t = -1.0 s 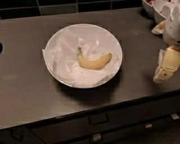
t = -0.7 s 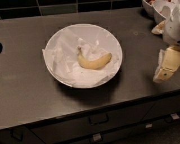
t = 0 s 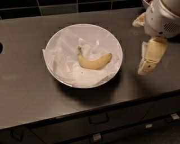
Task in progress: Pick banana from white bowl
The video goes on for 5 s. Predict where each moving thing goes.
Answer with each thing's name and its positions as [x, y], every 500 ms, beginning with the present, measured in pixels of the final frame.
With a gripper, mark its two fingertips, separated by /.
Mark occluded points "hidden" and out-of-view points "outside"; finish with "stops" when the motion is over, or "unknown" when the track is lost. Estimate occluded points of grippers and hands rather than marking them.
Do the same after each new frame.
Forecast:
robot gripper: [141, 74]/[134, 24] [130, 71]/[119, 24] [119, 72]/[106, 29] [114, 71]/[102, 31] [107, 68]/[98, 35] [105, 67]/[97, 40] [102, 67]/[96, 45] [101, 70]/[95, 49] [99, 71]/[94, 52] [98, 71]/[93, 54] [97, 71]/[93, 55]

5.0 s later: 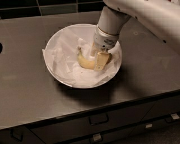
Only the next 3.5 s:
yellow banana: [94, 62] [94, 62] [94, 62] [94, 64] [93, 65] [94, 63] [94, 58] [94, 55]
robot gripper: [97, 71]/[93, 55] [98, 72]/[93, 57] [98, 74]/[93, 59] [98, 72]/[94, 60] [97, 71]/[94, 62] [100, 68]/[96, 59] [102, 64]/[98, 55] [103, 61]/[98, 51]

